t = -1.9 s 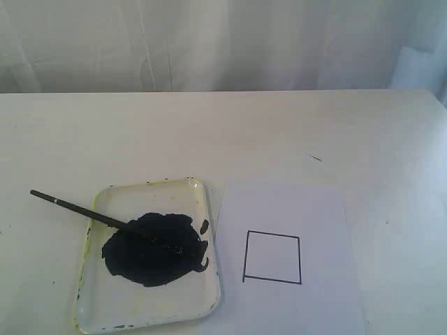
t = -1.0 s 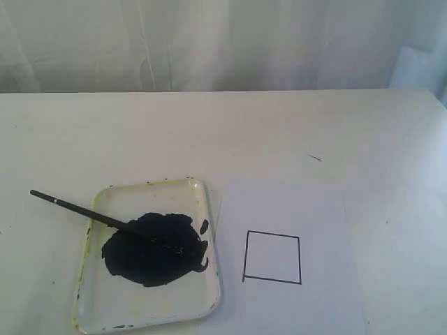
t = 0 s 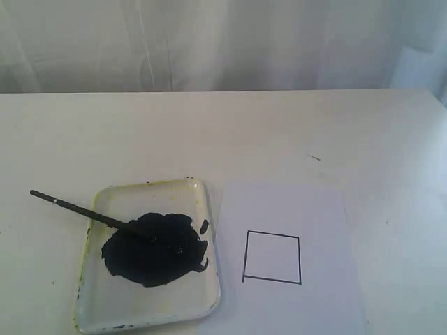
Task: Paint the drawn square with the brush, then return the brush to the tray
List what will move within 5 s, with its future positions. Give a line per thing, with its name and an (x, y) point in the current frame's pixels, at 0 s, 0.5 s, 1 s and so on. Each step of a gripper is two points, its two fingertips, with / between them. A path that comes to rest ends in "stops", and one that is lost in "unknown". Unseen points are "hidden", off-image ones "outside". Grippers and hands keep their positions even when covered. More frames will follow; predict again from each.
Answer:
robot's left gripper: outside outside (10, 152)/(38, 165) (70, 148)/(74, 175) (65, 171)/(62, 201) (73, 183)/(71, 211) (79, 190)/(75, 219) (82, 200)/(75, 229) (81, 220)/(74, 238) (77, 220)/(71, 238) (78, 217)/(72, 235)
robot's right gripper: outside outside (397, 106)/(425, 103) (389, 121)/(415, 117) stops

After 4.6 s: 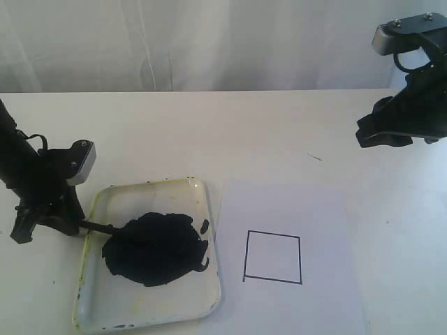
black paintbrush: (107, 230) (106, 227) (105, 224) (102, 213) (101, 201) (104, 186) (126, 178) (142, 177) (164, 179) (171, 195) (180, 186)
robot's left gripper: (77, 218)/(71, 236) (78, 217)/(72, 235) (76, 224)/(73, 234) (75, 220)/(72, 230) (67, 198)/(63, 209) (74, 180)/(69, 191) (97, 165)/(91, 176) (114, 165)/(109, 176) (127, 168)/(123, 179) (140, 184)/(135, 195) (154, 175)/(150, 186)
robot's right gripper: (389, 121)/(415, 116) (389, 121)/(415, 116) (389, 121)/(415, 116) (388, 122)/(414, 118) (374, 128)/(395, 117) (340, 159)/(353, 145) (335, 196)/(343, 184) (338, 194)/(351, 175) (335, 200)/(350, 178) (335, 200)/(350, 178) (333, 204)/(348, 183)

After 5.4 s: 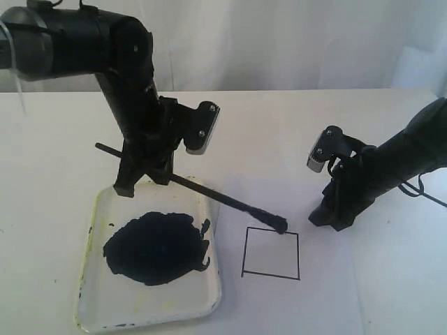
black paintbrush: (191, 185) (198, 195) (205, 199) (207, 196) (206, 203) (198, 206) (188, 204) (174, 201) (167, 195) (179, 192) (193, 196)
robot's left gripper: (165, 174)/(161, 185) (170, 179)/(167, 189) (179, 187)/(176, 197) (181, 185)/(178, 195) (178, 192)/(176, 202) (168, 194)/(165, 204) (162, 192)/(160, 202) (146, 188)/(143, 198) (139, 184)/(135, 194) (143, 172)/(140, 182) (160, 190)/(158, 200)

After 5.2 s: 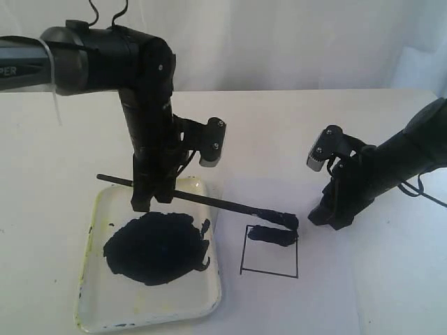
black paintbrush: (198, 199) (201, 208) (201, 215) (201, 218) (201, 223) (209, 208) (207, 207) (199, 220) (195, 228) (195, 234) (195, 235)
robot's left gripper: (167, 189)/(164, 199) (171, 196)/(168, 206) (170, 203)/(168, 213) (166, 208)/(163, 218) (170, 211)/(167, 221) (178, 196)/(175, 206) (180, 193)/(177, 203) (171, 205)/(168, 215) (167, 215)/(163, 225) (167, 222)/(163, 232) (165, 225)/(161, 235)

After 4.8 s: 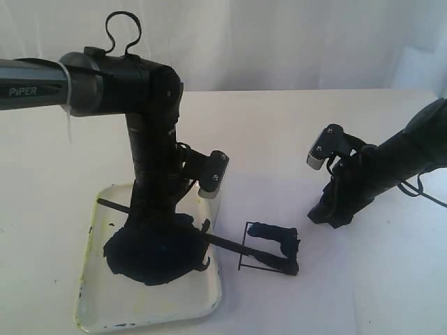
black paintbrush: (197, 234) (193, 235) (180, 234) (168, 229) (157, 227) (153, 224) (169, 226) (170, 230) (156, 223) (158, 225) (160, 225)
robot's left gripper: (166, 221)/(162, 231) (162, 222)/(158, 232) (149, 220)/(145, 230) (137, 214)/(133, 224) (125, 214)/(121, 224) (120, 210)/(115, 220) (135, 215)/(132, 225) (137, 215)/(132, 225) (123, 209)/(119, 219) (128, 214)/(124, 224) (124, 213)/(120, 223)

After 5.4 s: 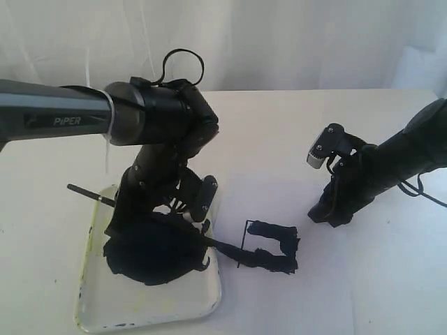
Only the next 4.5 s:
black paintbrush: (162, 223) (159, 210) (160, 203) (163, 196) (166, 188) (168, 180) (168, 184) (169, 197) (172, 195) (176, 185)
robot's left gripper: (130, 206)/(125, 216) (129, 189)/(123, 199) (129, 183)/(123, 193) (142, 174)/(137, 184) (150, 167)/(144, 177) (143, 159)/(139, 169) (141, 164)/(137, 174) (138, 177)/(133, 187) (138, 183)/(132, 193) (149, 162)/(143, 171)

